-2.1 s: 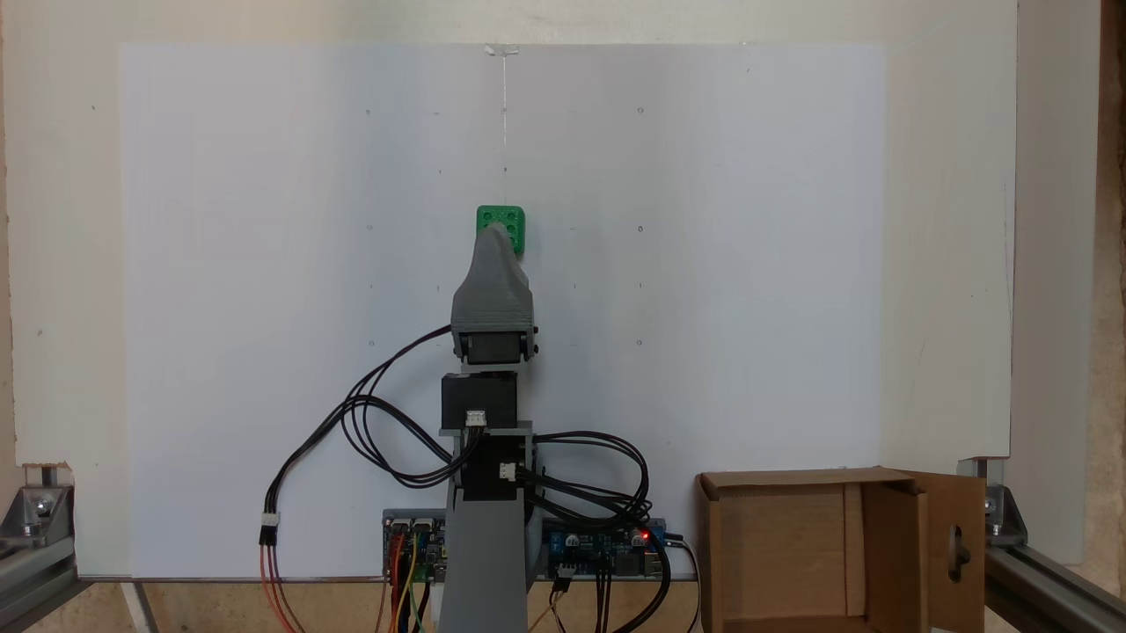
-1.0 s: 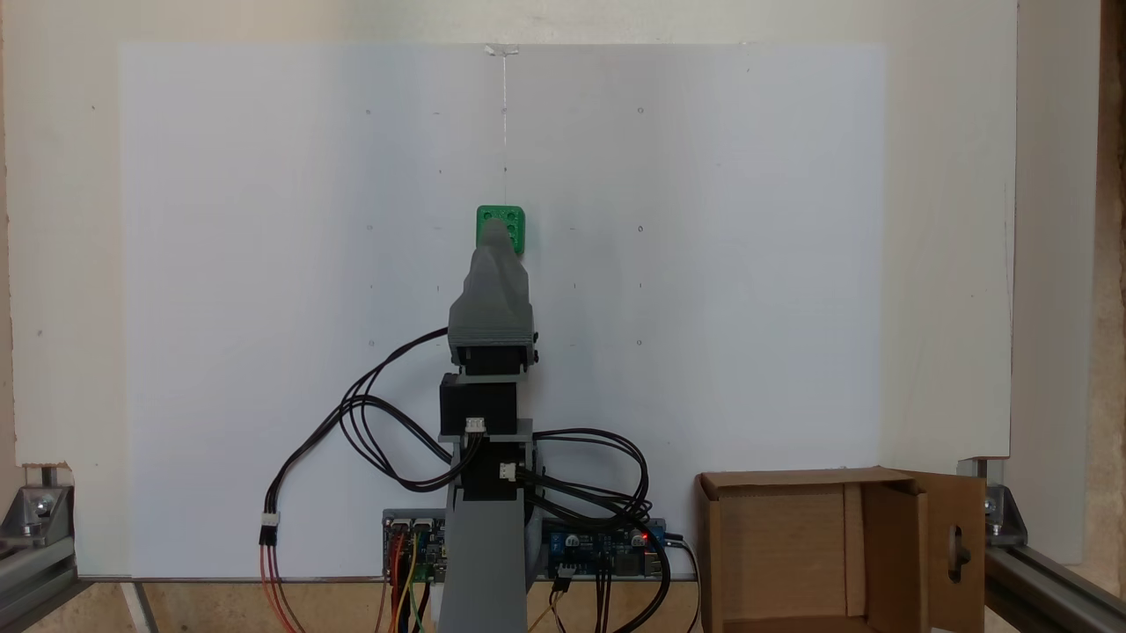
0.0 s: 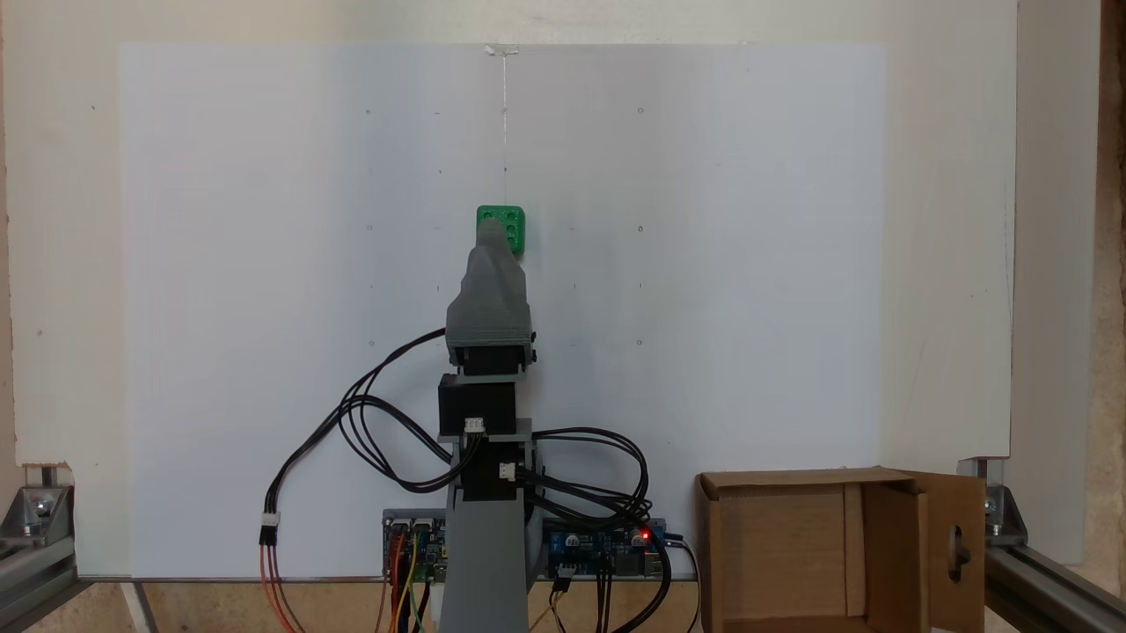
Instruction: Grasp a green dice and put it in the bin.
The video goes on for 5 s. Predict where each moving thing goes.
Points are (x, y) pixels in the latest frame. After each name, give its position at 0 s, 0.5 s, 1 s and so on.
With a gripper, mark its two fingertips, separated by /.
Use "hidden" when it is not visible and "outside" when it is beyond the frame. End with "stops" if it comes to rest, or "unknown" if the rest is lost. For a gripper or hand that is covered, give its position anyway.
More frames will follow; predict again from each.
gripper: (482, 263)/(486, 243) (486, 165)/(491, 182) (482, 140)/(487, 190) (501, 207)/(498, 284) (503, 199)/(500, 276) (505, 180)/(501, 257) (505, 157)/(502, 234) (513, 158)/(502, 233) (508, 157)/(497, 229) (508, 164)/(498, 235) (508, 167)/(498, 237)

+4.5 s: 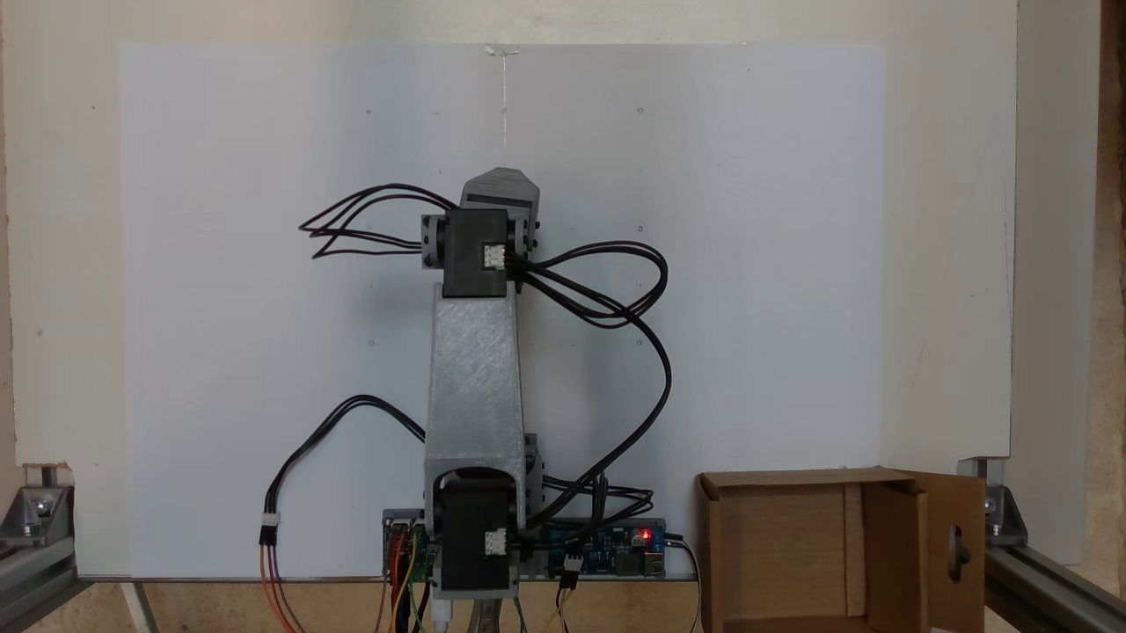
gripper: (508, 164)/(498, 235) (508, 167)/(498, 237) (507, 173)/(497, 241) (507, 170)/(498, 236) (508, 169)/(499, 233) (510, 175)/(501, 234) (514, 172)/(504, 232) (510, 199)/(505, 231) (506, 190)/(500, 225) (516, 190)/(507, 229) (766, 280)/(737, 308)

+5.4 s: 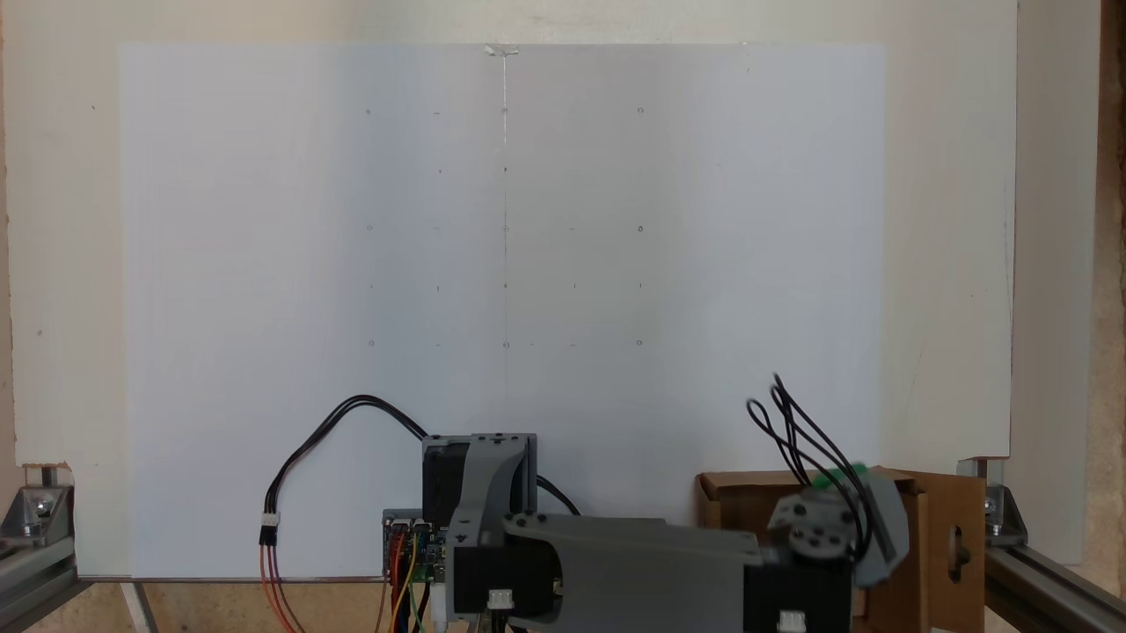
green dice: (841, 494) (809, 577) (790, 557) (800, 574) (811, 591) stops
gripper: (916, 498)/(874, 506) (872, 586)/(833, 590) (845, 565)/(807, 568) (845, 560)/(803, 551) (1048, 514)/(949, 499) (968, 191)/(889, 224) (555, 79)/(553, 130) (504, 127)/(508, 158) (498, 157)/(504, 172) (496, 228)/(503, 214) (497, 259)/(503, 242)

